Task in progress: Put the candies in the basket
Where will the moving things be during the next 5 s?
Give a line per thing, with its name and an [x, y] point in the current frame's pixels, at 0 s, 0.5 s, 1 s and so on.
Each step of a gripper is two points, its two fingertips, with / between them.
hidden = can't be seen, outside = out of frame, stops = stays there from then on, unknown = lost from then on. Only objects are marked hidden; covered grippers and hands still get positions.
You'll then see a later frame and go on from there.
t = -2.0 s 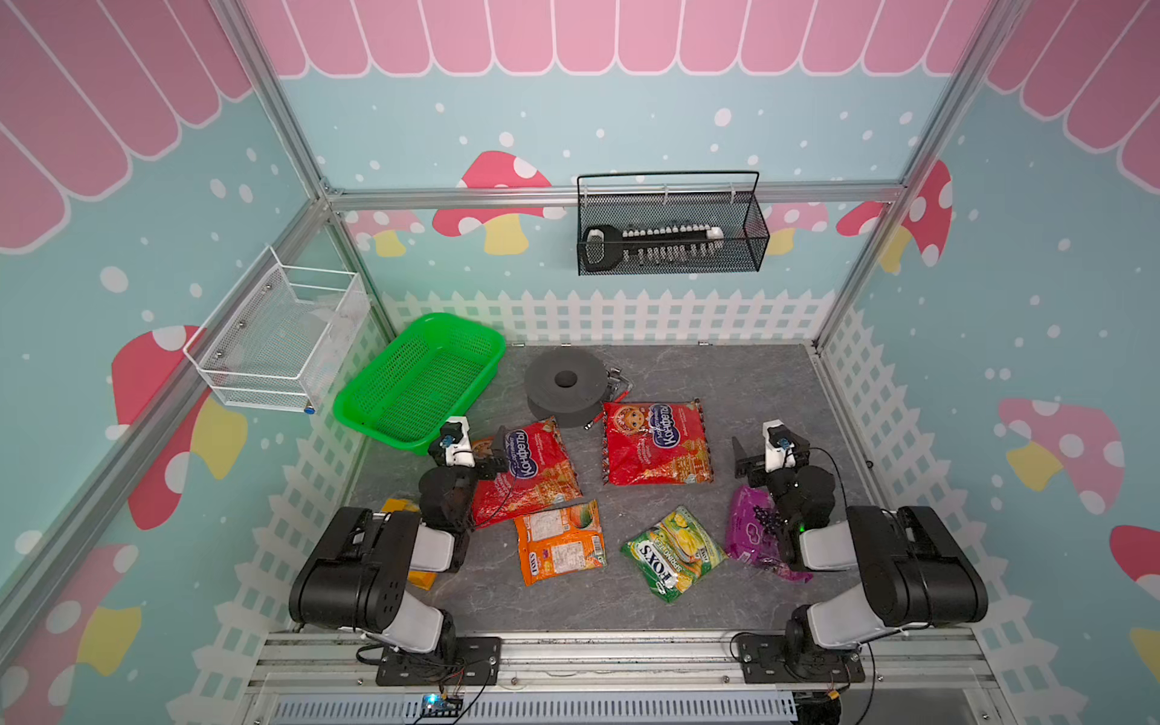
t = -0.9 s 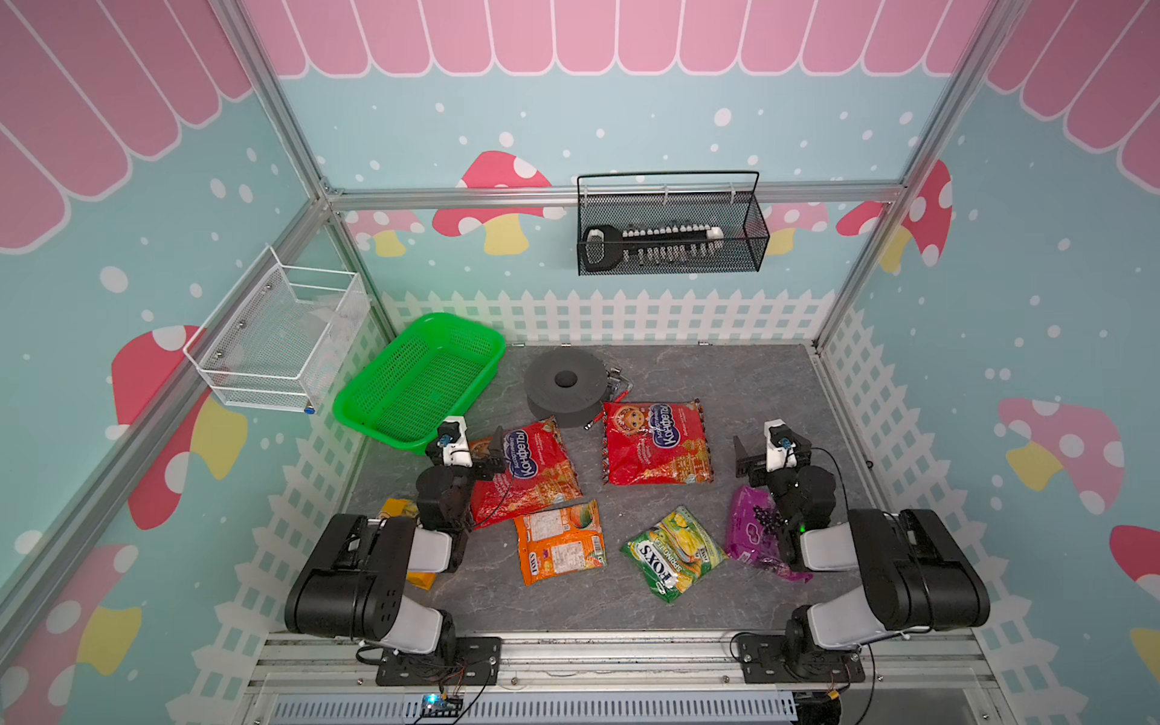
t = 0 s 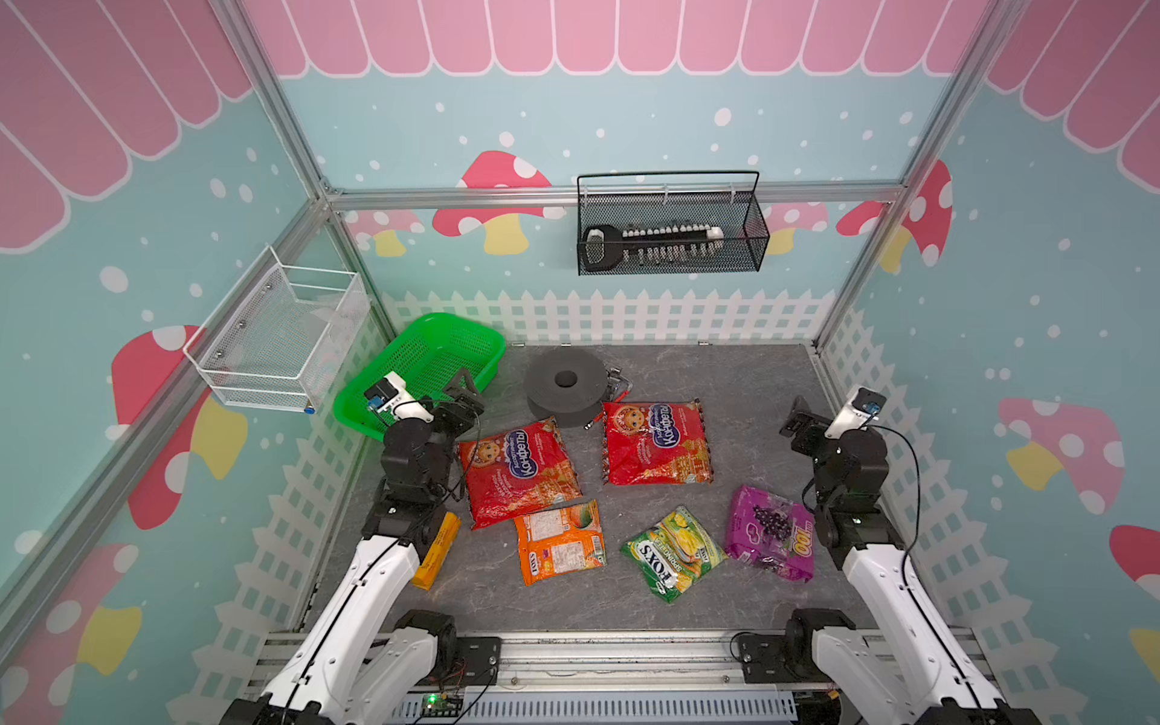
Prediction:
green plastic basket: [420, 381] [420, 381] [420, 381] [420, 381] [427, 383] [448, 390] [456, 398] stops
robot's left gripper: [431, 396]/[466, 371] [472, 376]/[508, 357] [489, 347]/[525, 344] [488, 338]/[516, 338] [499, 364]/[512, 365] [530, 388]/[538, 392] [537, 410]/[544, 416] [533, 408]/[543, 419] [507, 405]/[534, 410] [468, 451]/[490, 433] [448, 461]/[468, 439]
robot's right gripper: [799, 398]/[849, 416] [718, 415]/[753, 418] [682, 421]/[711, 420] [672, 416]/[701, 415] [669, 411]/[698, 413] [664, 397]/[692, 399] [638, 398]/[665, 398] [585, 393]/[610, 394] [548, 389]/[569, 391] [543, 386]/[558, 388] [547, 396]/[557, 398]

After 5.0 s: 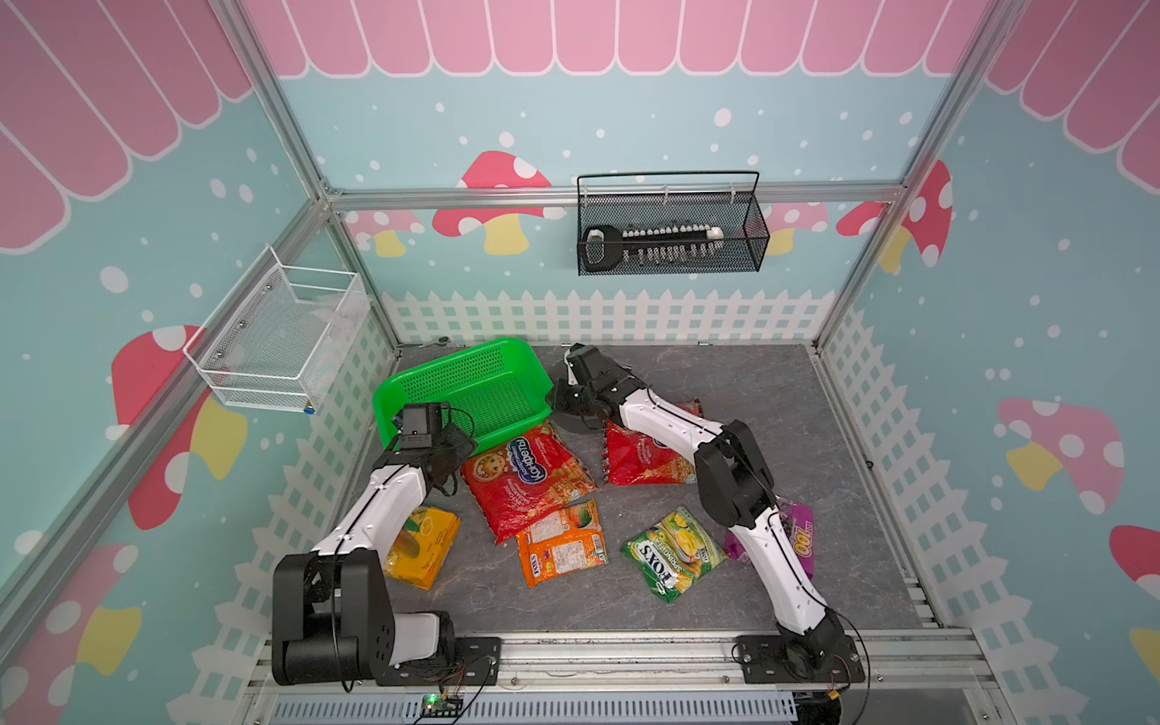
green plastic basket: [464, 401] [482, 393] [478, 396] [487, 390] [502, 382] stops
dark grey foam roll: [587, 390] [604, 386] [604, 386] [610, 383] [621, 379] stops
robot's left gripper: [447, 462]/[467, 439] [451, 461]/[470, 439] [448, 453]/[467, 431] [448, 448]/[468, 425] [467, 443]/[487, 422] [472, 436]/[496, 418] [475, 429]/[503, 416] [481, 428]/[510, 417] [484, 427]/[513, 417] [485, 425]/[513, 415] [504, 417]/[529, 409]
robot's right gripper: [548, 397]/[558, 399] [567, 407]/[572, 410] [560, 398]/[565, 401] [560, 404]/[564, 407] [579, 404]/[583, 408] [591, 397]/[604, 406] [599, 421]/[619, 423] [603, 445]/[625, 444] [596, 441]/[617, 440] [613, 444]/[614, 444] [608, 408]/[614, 408]

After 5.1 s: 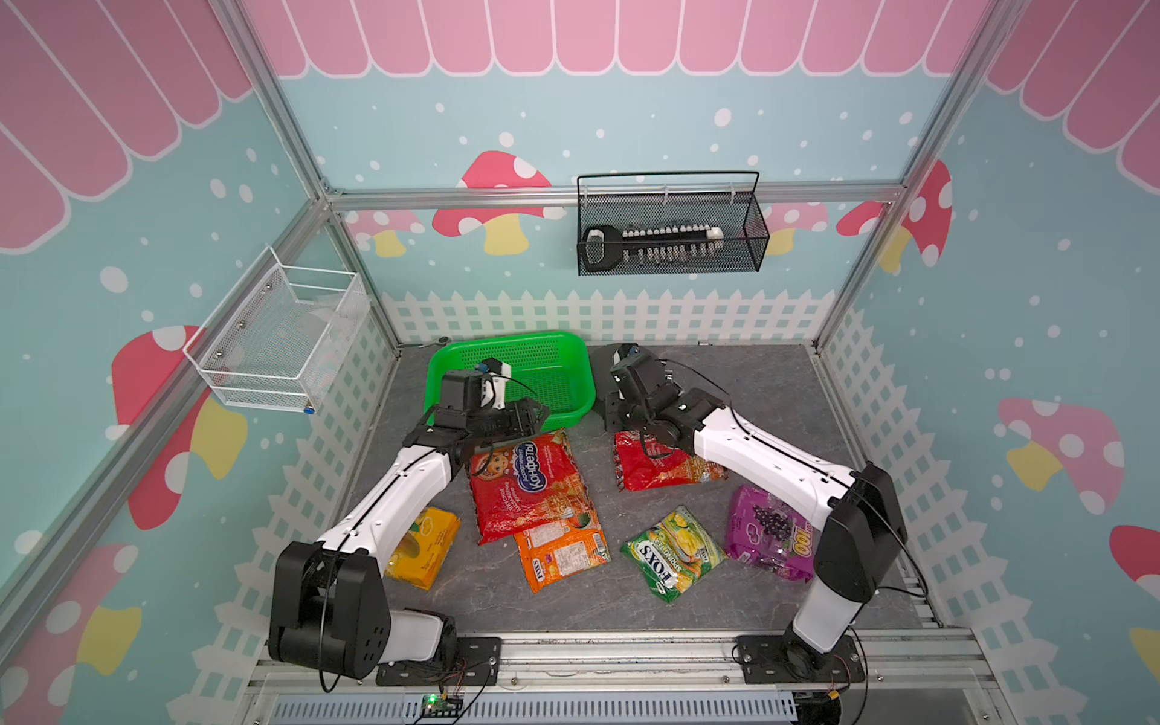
green plastic basket: [511, 384] [511, 384] [511, 384] [511, 384] [511, 384] [511, 384] [511, 384] [511, 385] [509, 388] [500, 390] [468, 399]
red candy bag: [667, 444] [667, 444] [667, 444] [667, 444] [669, 445] [660, 440] [646, 414] [638, 378] [593, 366] [580, 355] [565, 366]
robot's left gripper: [525, 417]/[549, 412] [604, 458]/[620, 458] [612, 460]/[627, 459] [614, 456]/[630, 455] [620, 453]/[631, 452] [634, 443]/[634, 443] [639, 396]/[640, 396] [624, 347]/[625, 347] [587, 325]/[587, 325] [561, 327]/[562, 327] [533, 343]/[533, 343]
robot's right gripper: [607, 406]/[621, 405] [695, 412]/[715, 415] [705, 411]/[723, 416] [709, 402]/[729, 407] [708, 397]/[727, 402] [709, 395]/[728, 399] [708, 395]/[726, 396] [662, 404]/[680, 401] [619, 404]/[637, 395] [589, 412]/[617, 382] [588, 407]/[619, 380]

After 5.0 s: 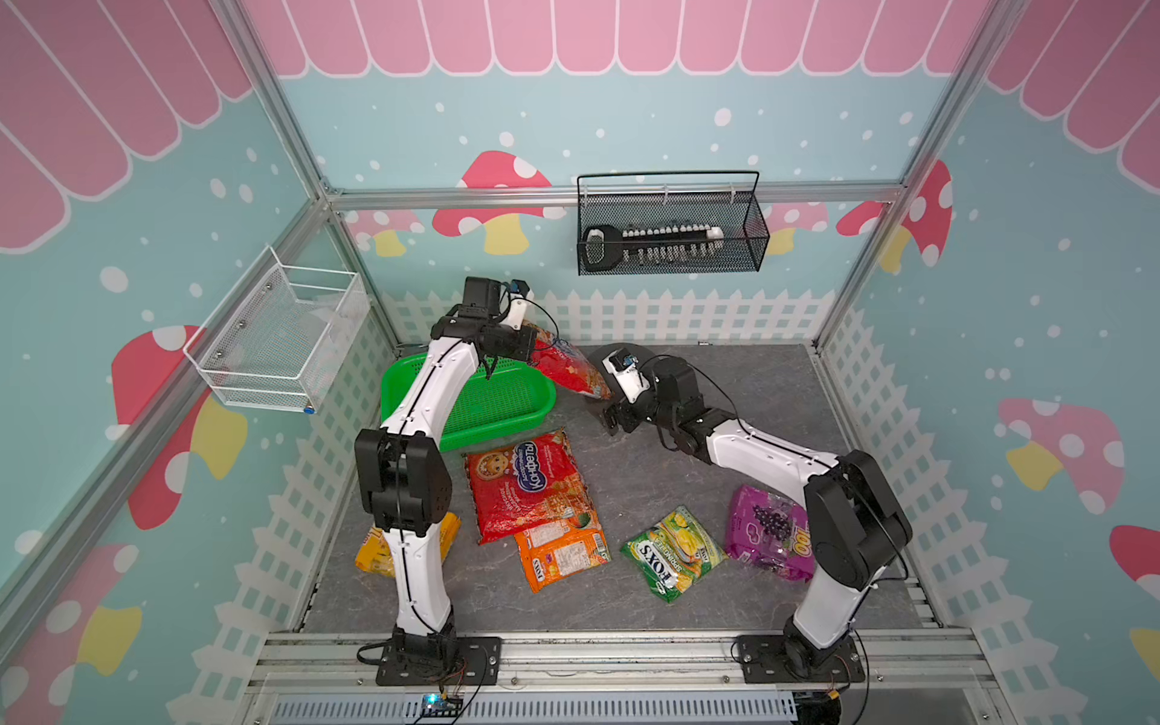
green plastic basket: [468, 399] [468, 394] [468, 393] [468, 394] [468, 396] [463, 400] [469, 398] [492, 393] [504, 392] stops
red candy bag: [565, 366] [583, 346] [593, 329] [557, 338] [522, 348] [499, 369] [505, 369] [525, 372] [554, 374] [558, 370] [540, 381]
robot's left gripper: [533, 343]/[533, 343] [583, 303]/[583, 303] [585, 286]/[585, 286] [546, 293]/[547, 293] [505, 303]/[505, 303] [488, 326]/[488, 326] [487, 321]/[487, 321] [504, 328]/[505, 328] [553, 334]/[554, 334] [556, 358]/[556, 358] [519, 363]/[519, 364]
robot's right gripper: [588, 407]/[619, 380] [595, 398]/[629, 377] [586, 394]/[613, 380] [574, 406]/[599, 393] [554, 397]/[581, 388] [538, 388]/[560, 386] [547, 398]/[553, 399] [579, 407]/[586, 410] [587, 399]/[609, 407] [608, 376]/[632, 380] [600, 383]/[624, 384]

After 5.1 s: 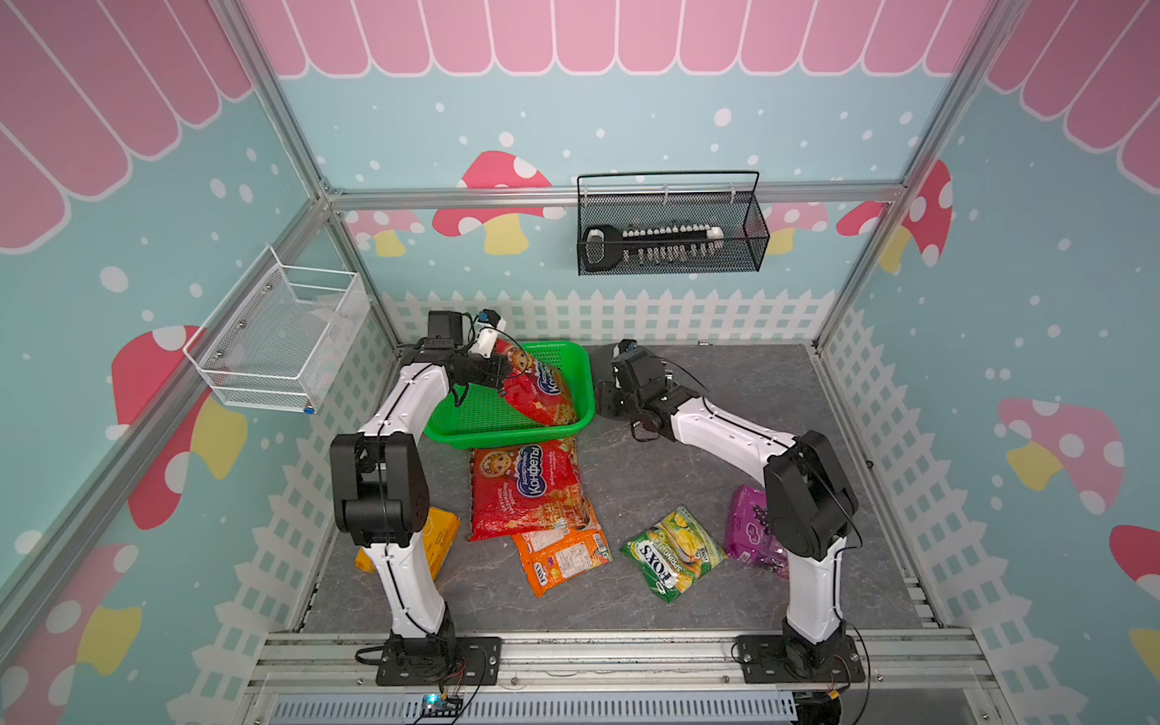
red candy bag: [526, 486] [526, 486] [526, 486] [526, 486] [526, 486] [526, 486] [526, 486] [532, 482] [549, 468] [556, 433] [515, 379]
robot's left gripper: [510, 368]/[511, 368] [486, 389]/[491, 390] [500, 398]/[506, 399] [505, 398]/[519, 402] [475, 379]/[499, 378] [492, 385]/[517, 380] [468, 404]/[496, 393] [447, 396]/[476, 383] [456, 397]/[482, 384] [462, 395]/[483, 376] [447, 416]/[466, 392]
robot's right gripper: [596, 393]/[620, 393] [590, 396]/[616, 396] [588, 398]/[614, 397] [582, 396]/[607, 393] [586, 439]/[607, 432] [573, 483]/[591, 474] [573, 485]/[579, 482] [572, 468]/[572, 467] [556, 430]/[557, 430] [548, 379]/[548, 378] [502, 341]/[503, 341]

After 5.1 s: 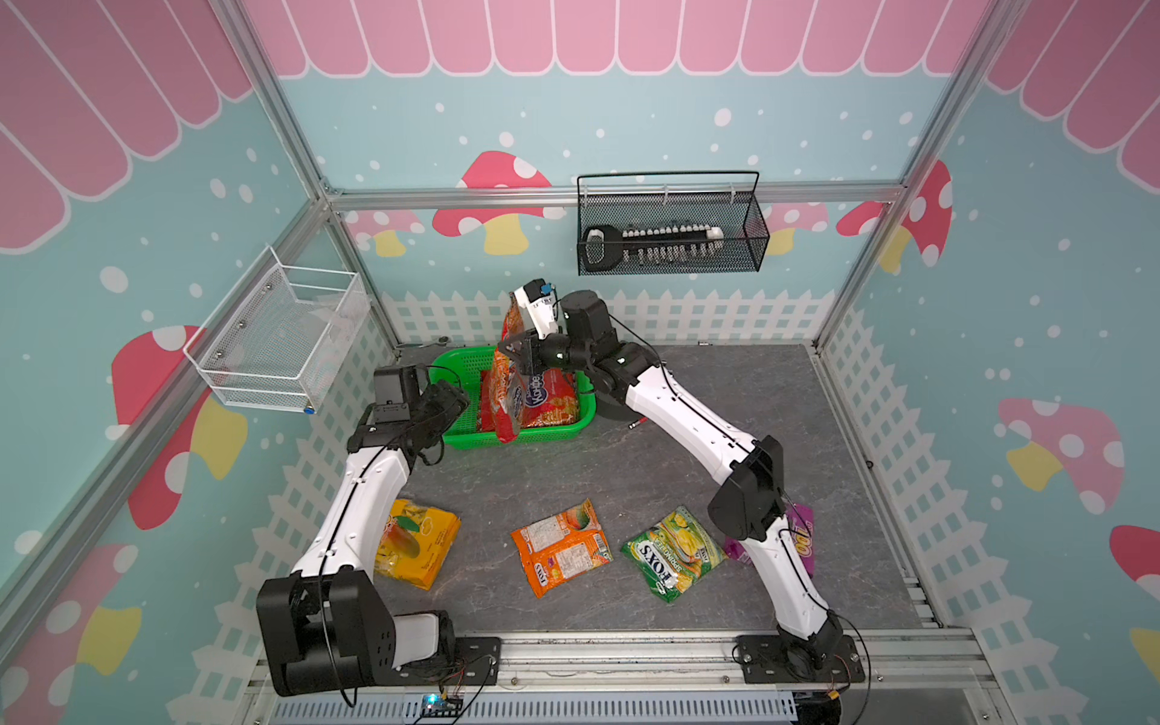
red candy bag: [509, 372] [499, 372] [493, 366] [498, 367] [519, 385] [528, 391] [525, 391] [515, 391] stops
robot's left gripper: [444, 416]/[464, 392] [432, 418]/[452, 395] [431, 416]/[444, 400] [429, 419]/[442, 404] [456, 413]/[471, 399] [468, 415]/[483, 401] [480, 414]/[497, 401] [483, 409]/[493, 401] [467, 394]/[482, 386] [496, 397]/[517, 391] [515, 372]/[542, 368]
robot's right gripper: [499, 344]/[500, 344] [489, 332]/[490, 332] [484, 321]/[484, 321] [488, 338]/[488, 338] [527, 356]/[527, 357] [563, 379]/[564, 379] [561, 379]/[561, 380] [545, 380]/[545, 380] [534, 381]/[534, 382] [528, 376]/[538, 379] [558, 369]/[578, 371]

